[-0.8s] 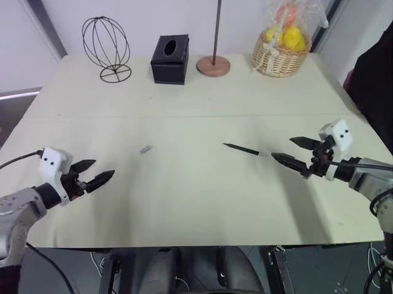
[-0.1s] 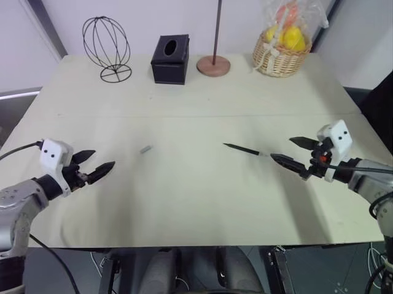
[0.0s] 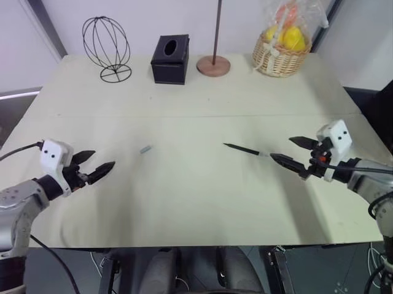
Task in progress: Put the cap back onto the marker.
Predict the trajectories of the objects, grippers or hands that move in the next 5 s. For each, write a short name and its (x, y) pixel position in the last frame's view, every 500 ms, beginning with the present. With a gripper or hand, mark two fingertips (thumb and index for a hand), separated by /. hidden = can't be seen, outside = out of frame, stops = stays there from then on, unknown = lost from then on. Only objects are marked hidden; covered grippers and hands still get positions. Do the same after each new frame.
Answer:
black marker: (246, 150) (246, 150) (246, 150) (246, 150) (245, 150) (243, 142) (236, 139) (234, 140) (236, 143) (239, 143) (238, 138)
small translucent grey marker cap: (146, 149) (146, 149) hidden (146, 149) (146, 149) (146, 149) (146, 149) (145, 149) (145, 148) (145, 146) (159, 135)
left gripper: (96, 151)/(115, 162) (112, 135)/(129, 150) (141, 128)/(151, 149) (149, 134)/(157, 156) (149, 134)/(158, 156) (126, 132)/(138, 152) (117, 133)/(129, 150) (131, 138)/(140, 151) (140, 145)/(144, 150) (145, 145)/(147, 148) (158, 134)/(160, 137)
right gripper: (288, 138)/(270, 154) (279, 131)/(263, 151) (255, 134)/(245, 153) (247, 140)/(240, 158) (244, 146)/(241, 155) (242, 140)/(240, 144) (236, 136)/(234, 141) (233, 139)/(232, 143) (235, 140)/(234, 145) (237, 141)/(236, 145) (237, 135)/(236, 140)
human hand: outside outside (386, 144)/(392, 154) (388, 124)/(392, 134) outside (387, 119)/(382, 124) outside outside outside outside outside

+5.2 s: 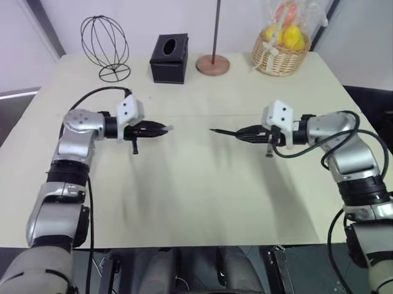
black marker: (237, 134) (228, 137) (225, 138) stops
small translucent grey marker cap: (167, 129) (184, 129) (190, 133) (191, 134) (193, 135) (191, 135) (189, 134) (194, 134) (199, 134) (201, 134) (203, 137)
left gripper: (166, 127)/(168, 131) (184, 127)/(185, 131) (189, 130)/(190, 135) (191, 131)/(191, 136) (192, 132)/(193, 137) (189, 133)/(190, 138) (188, 132)/(189, 137) (194, 132)/(194, 137) (199, 132)/(199, 137) (201, 132)/(201, 137) (203, 134)/(202, 139)
right gripper: (236, 132)/(235, 137) (228, 134)/(227, 139) (224, 136)/(224, 141) (223, 136)/(223, 141) (223, 135)/(222, 141) (225, 135)/(224, 140) stops

